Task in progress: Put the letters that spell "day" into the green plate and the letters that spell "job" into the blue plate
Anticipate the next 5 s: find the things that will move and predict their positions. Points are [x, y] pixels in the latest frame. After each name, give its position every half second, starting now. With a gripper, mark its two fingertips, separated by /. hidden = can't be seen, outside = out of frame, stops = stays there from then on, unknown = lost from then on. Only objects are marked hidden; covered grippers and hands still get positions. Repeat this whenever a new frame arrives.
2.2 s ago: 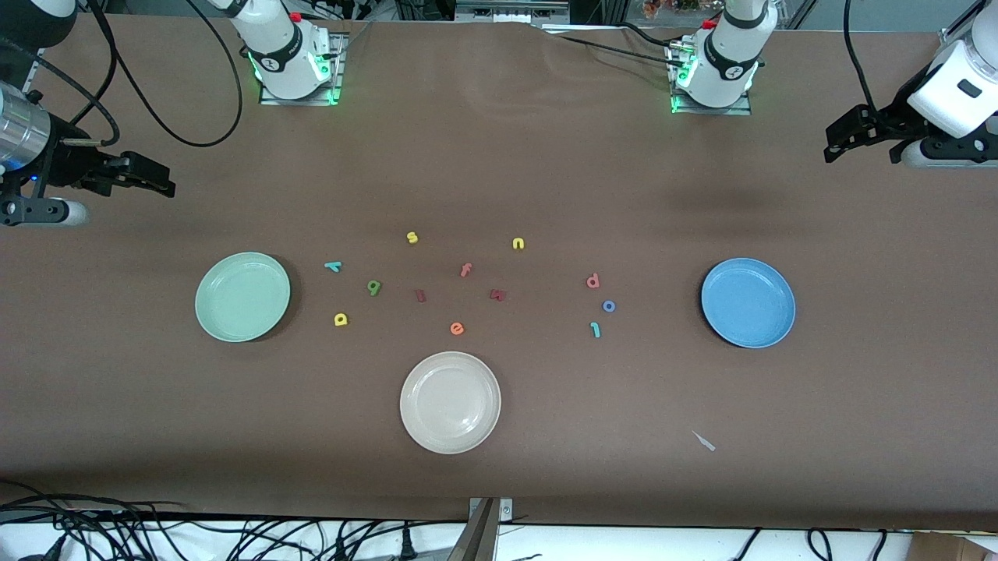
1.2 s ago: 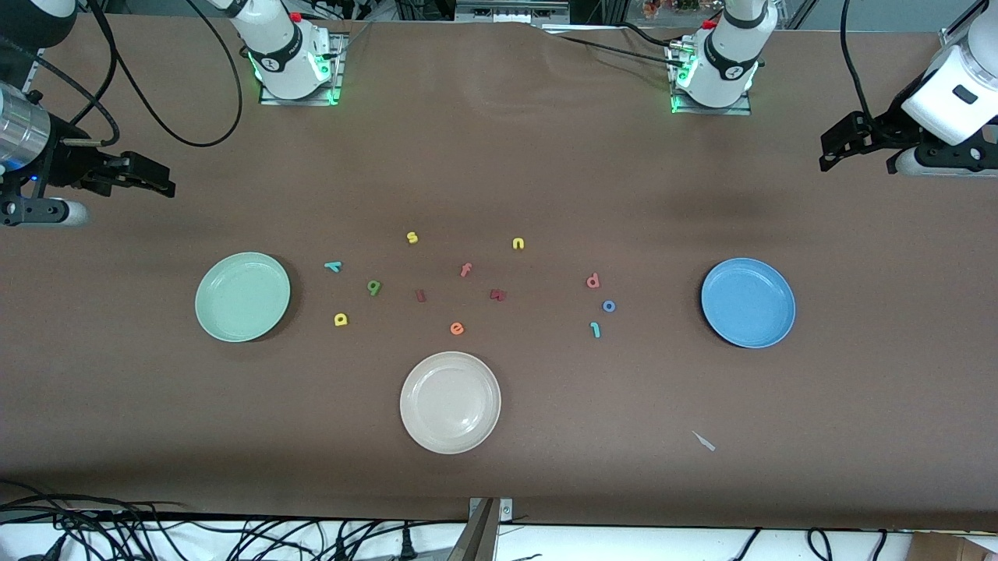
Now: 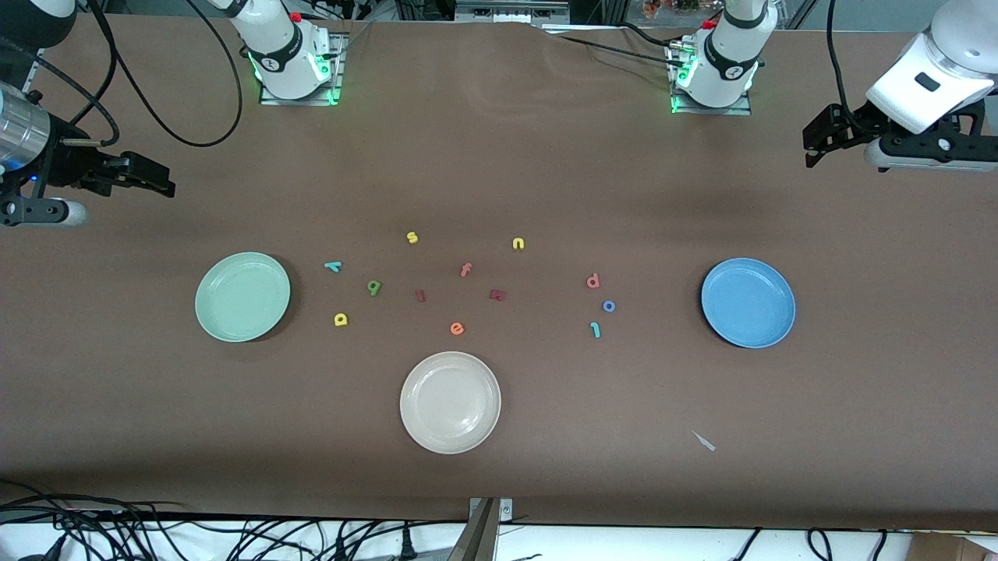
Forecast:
robot's right gripper: [113, 191]/[171, 191] [113, 191]/[171, 191] [113, 191]/[171, 192] [113, 191]/[171, 192] [113, 191]/[171, 192] [113, 191]/[171, 192] [113, 191]/[171, 192] [113, 191]/[171, 192] [116, 192]/[173, 193] [142, 204]/[197, 202] [153, 205]/[207, 202]

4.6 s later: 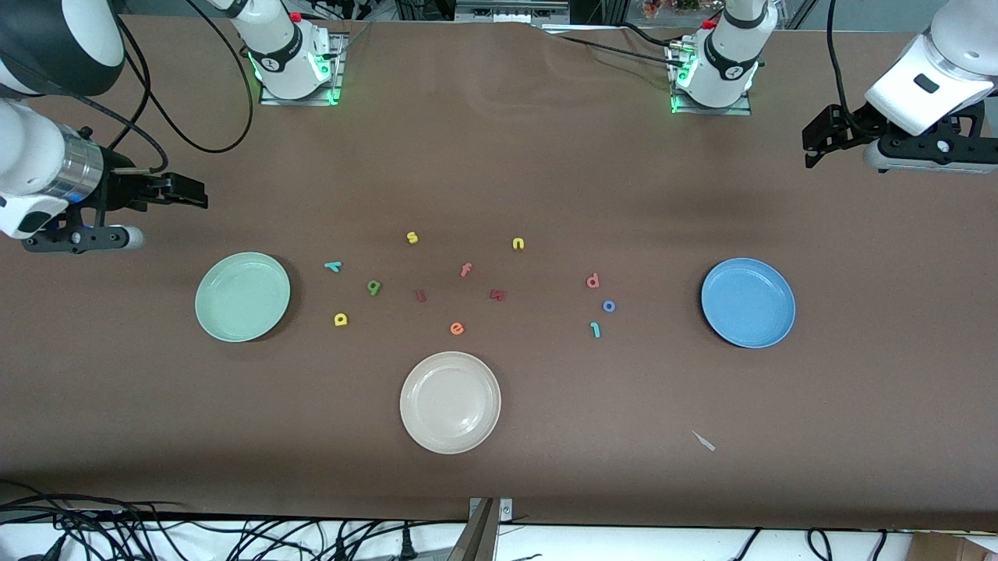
robot's right gripper: [148, 205]/[203, 203] [156, 205]/[211, 202] [185, 206]/[239, 204] [234, 219]/[286, 218] [281, 236]/[330, 238] [297, 248]/[343, 250] [317, 260]/[361, 263] [344, 268]/[385, 272] [351, 278]/[390, 283] stops

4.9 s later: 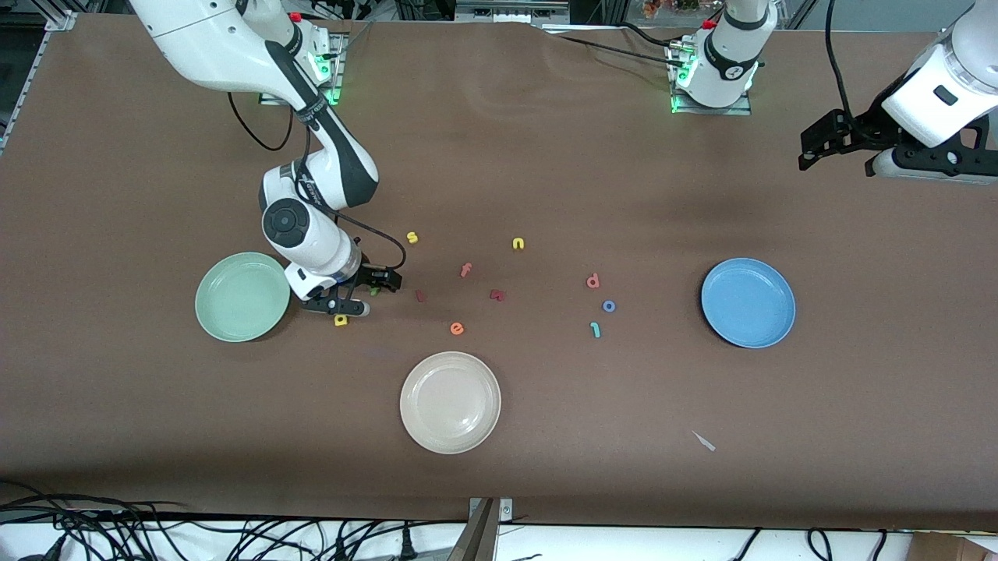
robot's left gripper: [803, 163]/[864, 169] [793, 159]/[857, 165] [807, 167]/[873, 172] [815, 174]/[882, 179] [814, 175]/[880, 180] [810, 169]/[875, 174] [807, 168]/[872, 174] [741, 180]/[802, 191] [665, 228]/[716, 235] [634, 254]/[678, 261] [634, 260]/[677, 266]

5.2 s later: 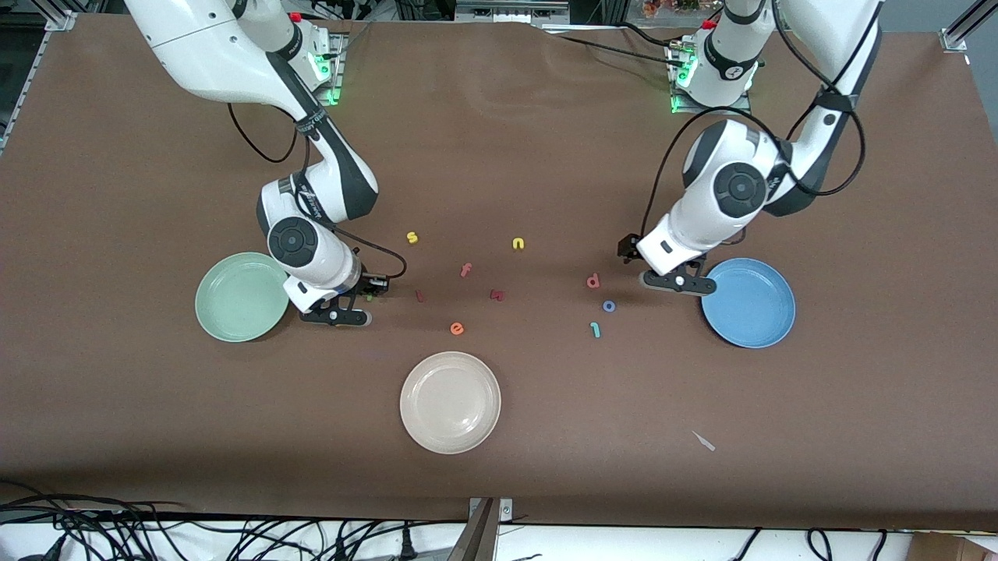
green letter d: [370, 293] hidden hidden hidden [246, 305] hidden [246, 305] stops
pink letter b: [593, 280] hidden hidden hidden hidden hidden [714, 288] stops
robot's left gripper: [626, 258]/[668, 264] [585, 262]/[624, 271] [580, 275]/[616, 282] [579, 276]/[609, 282] [588, 280]/[603, 283] [591, 282]/[604, 284] [689, 289]/[703, 292] [721, 285]/[738, 291] [689, 283]/[720, 294] [620, 282]/[649, 295] [589, 288]/[615, 300]
robot's right gripper: [361, 291]/[373, 292] [327, 297]/[339, 297] [274, 300]/[287, 299] [232, 300]/[247, 297] [239, 299]/[280, 292] [284, 290]/[326, 288] [302, 275]/[343, 276] [309, 267]/[348, 268] [312, 262]/[350, 263] stops

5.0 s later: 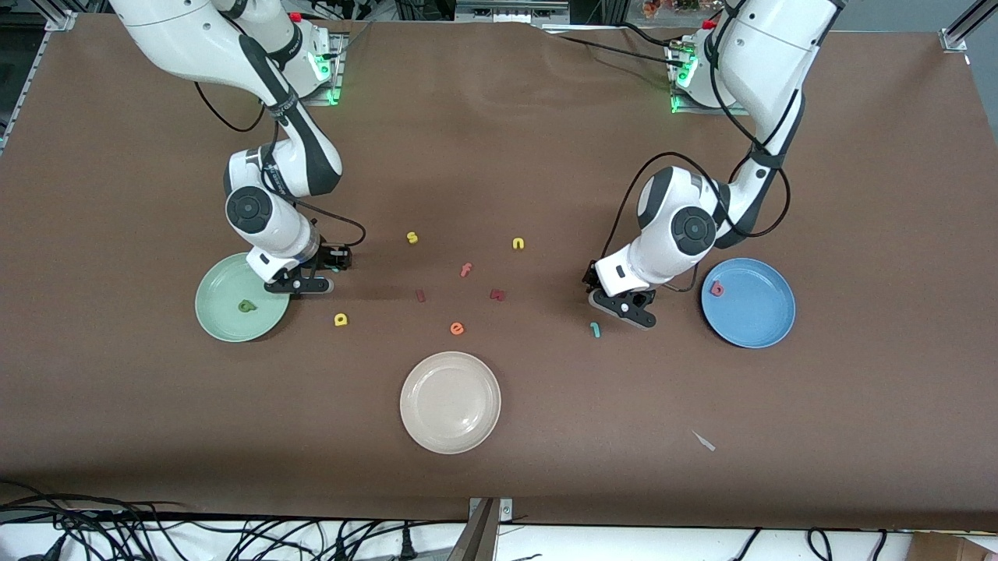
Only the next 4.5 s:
robot's left gripper: [589, 288]/[615, 300] [598, 296]/[623, 307] [597, 297]/[619, 307] [603, 301]/[614, 306] [635, 310]/[646, 316] [725, 294]/[736, 300] [733, 291]/[755, 304] [665, 294]/[696, 310] [596, 309]/[627, 319] [580, 316]/[605, 324]
robot's right gripper: [318, 267]/[343, 266] [319, 269]/[341, 268] [321, 269]/[338, 269] [321, 269]/[337, 269] [321, 273]/[337, 273] [297, 284]/[313, 284] [252, 297]/[270, 295] [247, 306]/[286, 299] [284, 302]/[327, 299] [309, 297]/[351, 297]

